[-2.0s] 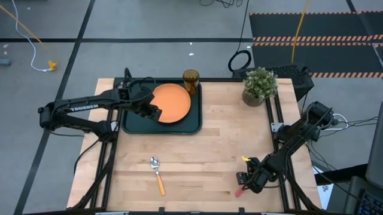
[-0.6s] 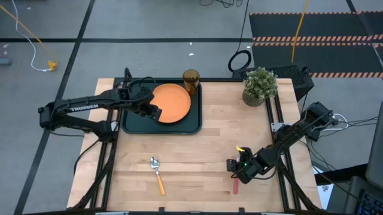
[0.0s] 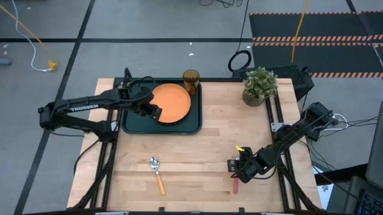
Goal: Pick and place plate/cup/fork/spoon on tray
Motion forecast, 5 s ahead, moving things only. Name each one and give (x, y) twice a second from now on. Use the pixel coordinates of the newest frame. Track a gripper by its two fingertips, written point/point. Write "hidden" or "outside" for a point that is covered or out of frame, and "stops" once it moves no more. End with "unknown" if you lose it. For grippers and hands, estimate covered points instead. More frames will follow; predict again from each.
fork with pink handle: (236, 176) (238, 175) (238, 172) (238, 172) (239, 172) (240, 172) (239, 171) (234, 161) (222, 144) (208, 126) (205, 106)
robot's left gripper: (155, 113)/(158, 114) (155, 111)/(158, 112) (155, 111)/(158, 112) (155, 111)/(158, 112) (155, 111)/(158, 112) (155, 111)/(158, 112) (155, 110)/(158, 111) (163, 109)/(165, 111) (172, 111)/(176, 116) (180, 113)/(183, 124) (190, 118)/(193, 127)
robot's right gripper: (234, 165)/(237, 165) (237, 164)/(239, 164) (237, 161)/(239, 160) (234, 162)/(241, 162) (236, 166)/(241, 165) (239, 167)/(241, 167) (238, 167)/(238, 167) (231, 157)/(232, 157) (221, 141)/(221, 141) (208, 120)/(208, 121) (206, 100)/(206, 100)

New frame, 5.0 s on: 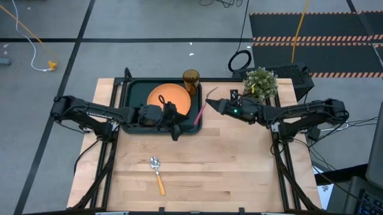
fork with pink handle: (205, 106) (205, 100) (206, 99) (206, 96) (205, 90) (206, 88) (207, 86) (207, 85) (207, 85) (206, 81) (205, 76)
robot's left gripper: (190, 118)/(193, 127) (195, 117)/(199, 124) (197, 113)/(199, 117) (198, 113)/(198, 114) (201, 102)/(201, 103) (202, 108)/(201, 108) (201, 106)/(201, 107) (201, 105)/(201, 106) (201, 105)/(201, 105) (196, 97)/(198, 99) (183, 82)/(186, 87)
robot's right gripper: (206, 100)/(206, 100) (207, 94)/(207, 94) (207, 94)/(207, 94) (207, 94)/(207, 94) (207, 91)/(207, 90) (208, 90)/(208, 89) (206, 93)/(206, 92) (202, 96)/(202, 95) (200, 98)/(200, 98) (204, 94)/(204, 94) (205, 89)/(205, 89)

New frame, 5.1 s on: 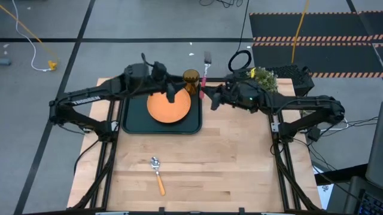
fork with pink handle: (205, 75) (201, 71) (203, 70) (203, 71) (201, 72) (203, 77) (203, 80) (202, 84) (201, 85) (202, 78) (202, 69)
robot's left gripper: (183, 78)/(187, 83) (193, 65)/(201, 75) (199, 69)/(205, 75) (201, 67)/(206, 73) (204, 72)/(205, 74) (207, 77)/(208, 79) (209, 82)/(209, 84) (207, 88)/(206, 91) (207, 88)/(206, 90) (208, 76)/(208, 82) (200, 68)/(202, 75)
robot's right gripper: (202, 88)/(203, 87) (199, 82)/(199, 81) (202, 79)/(202, 79) (202, 80)/(202, 80) (201, 82)/(201, 82) (198, 86)/(200, 84) (196, 97)/(196, 93) (201, 99)/(198, 97) (201, 99)/(200, 98) (199, 92)/(198, 90) (200, 81)/(200, 80)

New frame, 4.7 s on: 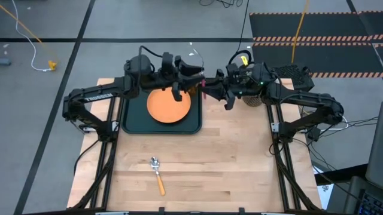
fork with pink handle: (202, 74) (203, 65) (203, 66) (202, 68) (202, 68) (202, 67) (192, 64) (169, 76) (153, 90) (143, 99) (141, 102)
robot's left gripper: (204, 69)/(205, 77) (201, 71)/(203, 79) (199, 67)/(202, 74) (204, 70)/(205, 78) (207, 70)/(207, 75) (206, 70)/(206, 71) (197, 65)/(197, 66) (172, 78)/(173, 79) (152, 90)/(154, 91) (143, 101)/(145, 101) (140, 103)/(142, 103)
robot's right gripper: (200, 87)/(199, 86) (200, 79)/(200, 77) (200, 80)/(200, 78) (199, 82)/(199, 81) (199, 82)/(199, 81) (199, 81)/(200, 80) (199, 83)/(200, 79) (199, 84)/(201, 79) (199, 81)/(202, 77) (200, 80)/(202, 77) (201, 78)/(203, 74)

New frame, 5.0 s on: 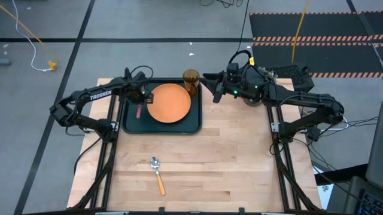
robot's left gripper: (140, 103)/(142, 103) (140, 106)/(142, 106) (142, 105)/(145, 105) (143, 105)/(145, 105) (142, 105)/(146, 105) (142, 104)/(146, 104) (139, 110)/(143, 110) (141, 137)/(146, 137) (151, 165)/(156, 164) (156, 176)/(165, 175) (154, 177)/(163, 176)
robot's right gripper: (200, 78)/(203, 74) (201, 75)/(204, 71) (206, 68)/(209, 64) (207, 66)/(211, 62) (207, 66)/(211, 62) (209, 67)/(212, 63) (214, 68)/(217, 65) (227, 72)/(230, 68) (231, 78)/(234, 74) (232, 80)/(234, 76) (234, 81)/(235, 77)

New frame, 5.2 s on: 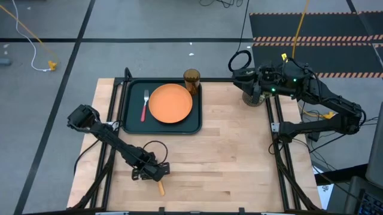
spoon with orange handle: (158, 176) (157, 175) (156, 174) (157, 173) (156, 174) (156, 174) (155, 174) (156, 173) (161, 170) (162, 146) (161, 121)
robot's left gripper: (154, 176)/(160, 175) (153, 170)/(156, 170) (155, 167)/(157, 168) (150, 168)/(155, 168) (151, 172)/(157, 172) (151, 173)/(157, 173) (153, 173)/(157, 173) (155, 172)/(157, 172) (159, 169)/(161, 169) (164, 148)/(166, 149) (158, 118)/(160, 118)

